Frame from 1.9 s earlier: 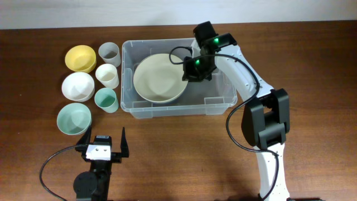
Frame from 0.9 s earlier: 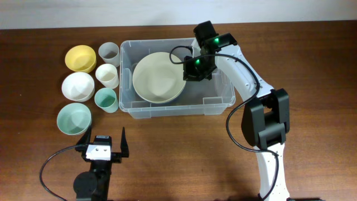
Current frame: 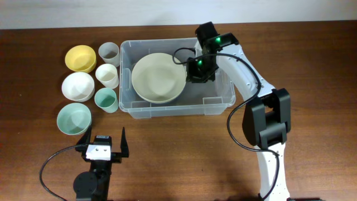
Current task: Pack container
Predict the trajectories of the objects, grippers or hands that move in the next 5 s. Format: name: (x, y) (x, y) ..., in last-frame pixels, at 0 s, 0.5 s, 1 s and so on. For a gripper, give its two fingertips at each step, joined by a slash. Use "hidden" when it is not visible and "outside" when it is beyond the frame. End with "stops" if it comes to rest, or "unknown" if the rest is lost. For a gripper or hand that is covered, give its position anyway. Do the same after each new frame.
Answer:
robot's left gripper: (91, 127)/(123, 128) (91, 127)/(123, 128) (91, 127)/(123, 128) (91, 127)/(123, 128) (91, 127)/(123, 128) (91, 127)/(123, 128) (91, 127)/(123, 128) (90, 126)/(122, 128) (96, 126)/(127, 129) (94, 124)/(125, 128) (74, 109)/(108, 110)
robot's right gripper: (188, 80)/(191, 81) (196, 54)/(220, 60) (260, 32)/(293, 42) (295, 99)/(328, 114) (289, 108)/(320, 119) (288, 109)/(318, 121) (288, 109)/(318, 121) (301, 115)/(333, 125) (322, 120)/(356, 128) (330, 115)/outside (323, 114)/outside

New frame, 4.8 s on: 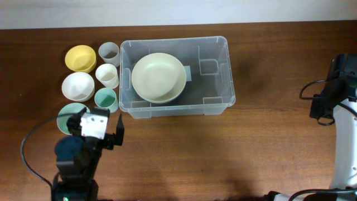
mint green bowl: (74, 119) (74, 119) (74, 119) (74, 119) (74, 119) (74, 119) (74, 119) (74, 120) (73, 124) (62, 114) (36, 55)
robot's left gripper: (86, 109)/(119, 115) (59, 102)/(92, 96) (36, 141)/(58, 116) (61, 148)/(75, 123) (58, 148)/(72, 123) (60, 149)/(74, 125) (59, 150)/(71, 130) (63, 145)/(68, 136) (66, 139)/(66, 139) (54, 131)/(54, 131) (28, 74)/(28, 74)

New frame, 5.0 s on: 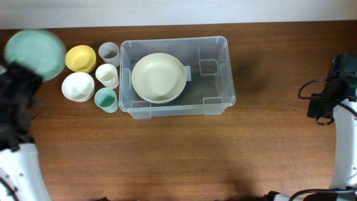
mint green bowl: (36, 55) (108, 60) (179, 66) (205, 72) (202, 76) stops
robot's left gripper: (28, 74)/(28, 74) (158, 42)/(158, 42) (193, 65)/(196, 65) (188, 68)/(192, 67) (187, 74)/(194, 73) (184, 43)/(203, 42) (86, 55)/(108, 44) (40, 97)/(56, 75) (56, 107)/(70, 87) (63, 114)/(77, 95) (69, 105)/(71, 102)

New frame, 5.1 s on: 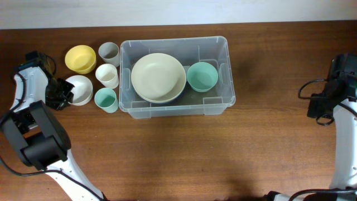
white bowl: (78, 90) (64, 96) (35, 60) (158, 14) (209, 58) (206, 65) (204, 72) (202, 75) stops
robot's left gripper: (70, 104)/(71, 103) (51, 109)/(51, 109) (30, 70)/(30, 70) (153, 27)/(153, 27) (193, 61)/(193, 61) (192, 67)/(192, 67) (189, 71)/(189, 71) (188, 71)/(191, 71) (150, 42)/(177, 38) (55, 50)/(77, 31) (57, 73)/(76, 54)

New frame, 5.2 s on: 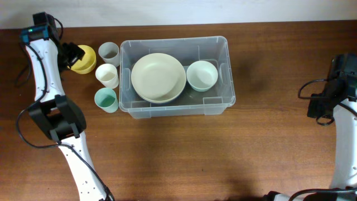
yellow bowl: (81, 59) (81, 59) (82, 61) (65, 55) (50, 28) (134, 20) (195, 45) (204, 61) (204, 67) (203, 72) (203, 74)
robot's left gripper: (64, 78)/(82, 60) (71, 81)/(86, 64) (79, 74)/(80, 73) (58, 74)/(58, 74) (42, 43)/(42, 43) (135, 24)/(135, 24) (191, 51)/(191, 51) (188, 68)/(188, 68) (189, 68)/(189, 68) (187, 71)/(189, 71) (187, 71)/(190, 70)

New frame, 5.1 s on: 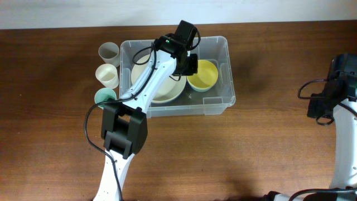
cream cup: (108, 76) (108, 76) (108, 76) (108, 76) (108, 76) (108, 76) (108, 76) (106, 76) (83, 71) (73, 49) (135, 37)
robot's left gripper: (185, 70)/(192, 70) (145, 36)/(165, 34) (61, 55)/(85, 44) (77, 72)/(98, 63) (83, 78)/(102, 69) (88, 81)/(104, 74) (93, 79)/(103, 75) (100, 78)/(100, 78) (75, 76)/(75, 76) (43, 56)/(44, 56) (146, 36)/(146, 36)

